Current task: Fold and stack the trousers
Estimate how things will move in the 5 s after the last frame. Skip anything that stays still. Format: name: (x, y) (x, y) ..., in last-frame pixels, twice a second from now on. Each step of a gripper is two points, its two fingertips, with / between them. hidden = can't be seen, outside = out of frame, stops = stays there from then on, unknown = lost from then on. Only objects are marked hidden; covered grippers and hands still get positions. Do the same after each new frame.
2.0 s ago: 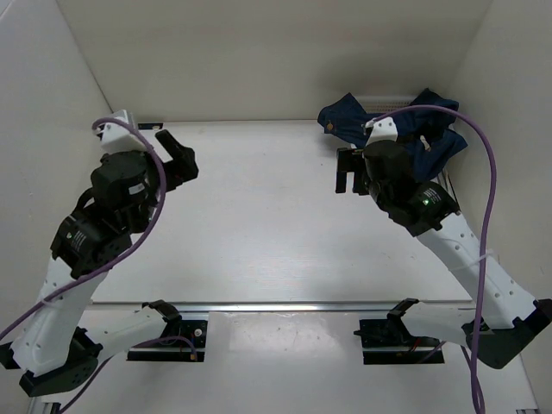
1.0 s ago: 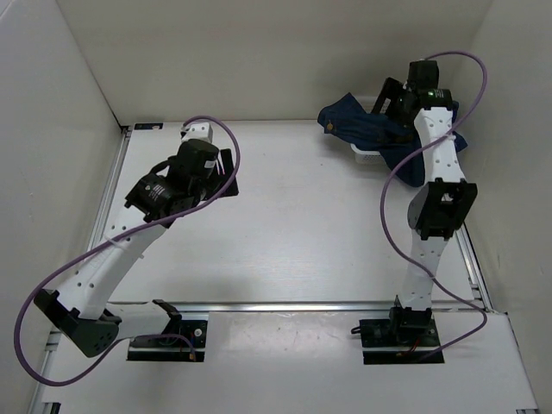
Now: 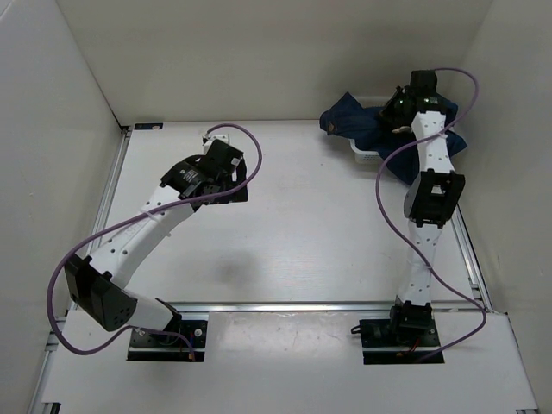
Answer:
dark blue jeans: (395, 135) (342, 112) (293, 233) (292, 237) (292, 237) (292, 235) (230, 107) (216, 209) (214, 223) (219, 219) (244, 193)
robot's left gripper: (207, 196)/(238, 194) (157, 187)/(184, 170) (130, 182)/(156, 161) (198, 228)/(224, 218) (196, 239)/(221, 229) (212, 230)/(212, 230) (129, 148)/(129, 148) (146, 187)/(146, 187) (157, 190)/(157, 190) (175, 186)/(175, 186) (234, 133)/(234, 133)
robot's right gripper: (375, 117)/(375, 117) (345, 49)/(345, 49) (295, 176)/(321, 178) (345, 203)/(370, 216) (334, 200)/(356, 212) (330, 196)/(330, 196) (280, 91)/(280, 91) (259, 144)/(267, 145) (322, 148)/(322, 148) (325, 174)/(332, 176) (279, 235)/(304, 232)

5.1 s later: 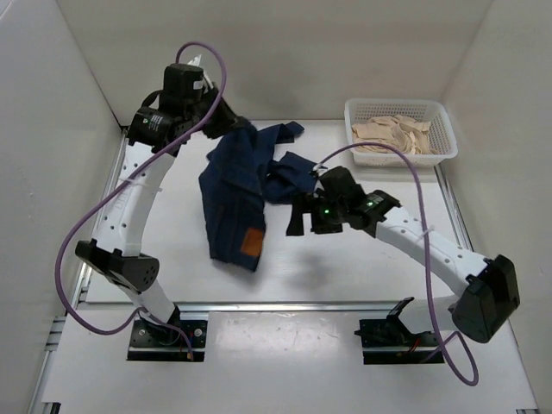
dark blue jeans: (247, 190) (257, 177) (261, 184) (254, 191) (254, 186) (254, 183) (254, 181) (273, 157) (311, 177) (319, 210) (321, 217)
robot's left gripper: (242, 123)/(242, 123) (254, 120)/(254, 120) (214, 167)/(214, 167) (214, 160)/(214, 160) (225, 135)/(226, 135) (225, 128)/(225, 128) (217, 132)/(217, 132) (207, 131)/(207, 131) (271, 196)/(289, 190) (254, 151)/(257, 150) (268, 177)/(291, 174)
robot's right gripper: (286, 232)/(312, 230) (277, 217)/(302, 216) (293, 235)/(308, 251) (256, 225)/(263, 248) (257, 210)/(255, 236) (248, 202)/(242, 227) (250, 192)/(245, 208) (284, 120)/(284, 120) (374, 186)/(386, 197) (358, 202)/(382, 217) (345, 260)/(363, 283)

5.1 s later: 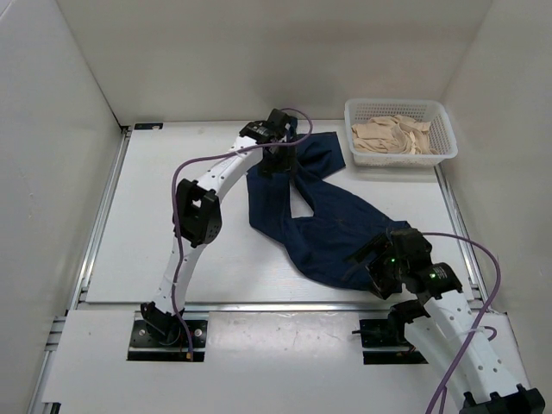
dark blue jeans: (321, 217) (322, 217) (324, 217) (324, 216) (323, 210) (322, 191) (314, 186) (296, 221) stops
robot's left gripper: (271, 178)/(292, 176) (272, 188)/(281, 188) (274, 191)/(295, 192) (273, 188)/(294, 188) (289, 191)/(289, 191) (256, 124)/(256, 124) (186, 187)/(206, 173) (183, 163)/(189, 160) (200, 194)/(209, 193) (192, 195)/(201, 194) (191, 195)/(191, 195)
robot's right gripper: (346, 259)/(362, 284) (349, 269)/(362, 294) (351, 259)/(363, 284) (360, 263)/(366, 276) (368, 266)/(368, 266) (378, 193)/(378, 193) (392, 208)/(392, 208) (391, 230)/(392, 231) (375, 236)/(389, 250) (367, 253)/(384, 277) (366, 248)/(379, 274)

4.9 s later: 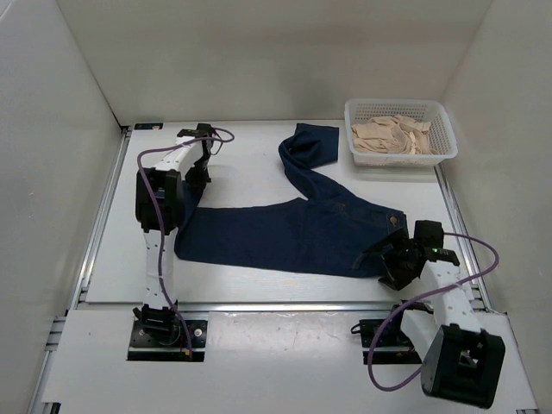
dark blue jeans: (297, 223) (297, 223) (298, 223) (298, 220) (302, 186) (308, 220) stops
robot's left gripper: (193, 195)/(194, 195) (185, 187)/(199, 185) (196, 192)/(211, 191) (197, 190)/(197, 190) (149, 148)/(149, 148) (119, 207)/(140, 183) (188, 172)/(198, 166) (214, 215)/(238, 203) (195, 217)/(217, 204) (190, 209)/(213, 196) (184, 207)/(209, 194)
robot's right gripper: (366, 252)/(380, 278) (371, 243)/(384, 268) (376, 242)/(390, 267) (381, 254)/(384, 258) (412, 193)/(412, 193) (416, 217)/(432, 241) (380, 178)/(381, 179) (310, 159)/(334, 165) (308, 177)/(308, 177) (298, 180)/(325, 181) (304, 167)/(305, 167)

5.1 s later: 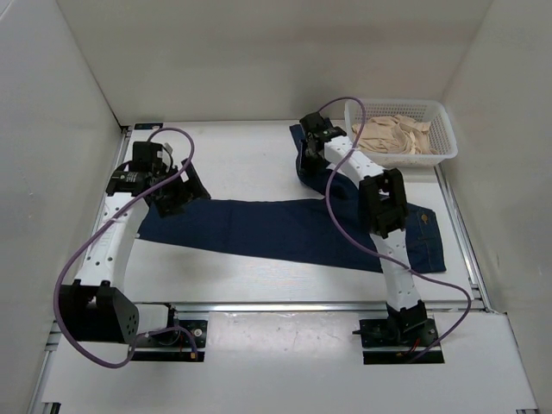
dark blue jeans: (310, 222) (299, 222) (295, 222) (292, 222) (290, 222) (285, 222) (280, 221) (279, 221) (280, 219) (280, 209) (281, 187)
robot's left gripper: (184, 210)/(209, 197) (205, 189)/(230, 177) (249, 170)/(271, 163) (260, 170)/(283, 167) (282, 180)/(282, 180) (213, 134)/(213, 134) (199, 166)/(219, 154) (163, 201)/(186, 185) (164, 246)/(182, 227) (183, 234)/(183, 234) (172, 189)/(172, 189)
robot's right gripper: (306, 173)/(306, 173) (294, 202)/(295, 202) (320, 206)/(346, 205) (342, 210)/(363, 214) (342, 211)/(361, 215) (343, 217)/(367, 222) (347, 225)/(374, 238) (364, 246)/(380, 272) (368, 241)/(380, 266) (379, 238)/(379, 238) (392, 201)/(392, 201)

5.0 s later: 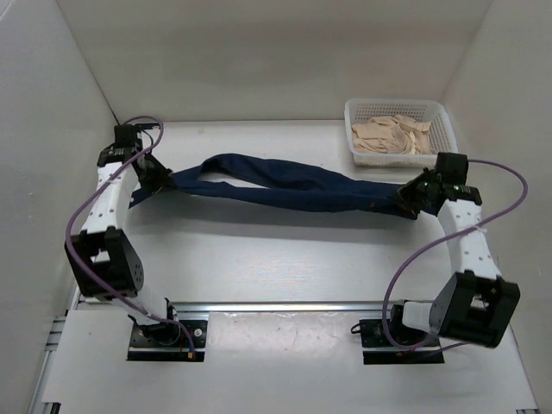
dark blue jeans: (281, 185) (287, 224) (287, 224) (287, 224) (286, 222) (281, 219) (279, 226) stops
robot's left gripper: (173, 187)/(173, 187) (159, 211)/(171, 199) (166, 181)/(182, 168) (166, 207)/(183, 188) (166, 177)/(166, 177) (132, 125)/(132, 125) (138, 163)/(149, 151) (175, 172)/(191, 160) (199, 179)/(201, 178) (196, 182)/(196, 182) (166, 189)/(184, 177)
robot's right gripper: (392, 197)/(392, 197) (393, 225)/(408, 245) (405, 191)/(405, 191) (398, 204)/(399, 205) (396, 206)/(398, 207) (397, 207)/(398, 208) (395, 204)/(399, 207) (364, 186)/(380, 197) (355, 203)/(355, 203) (365, 194)/(365, 194) (366, 224)/(383, 236)

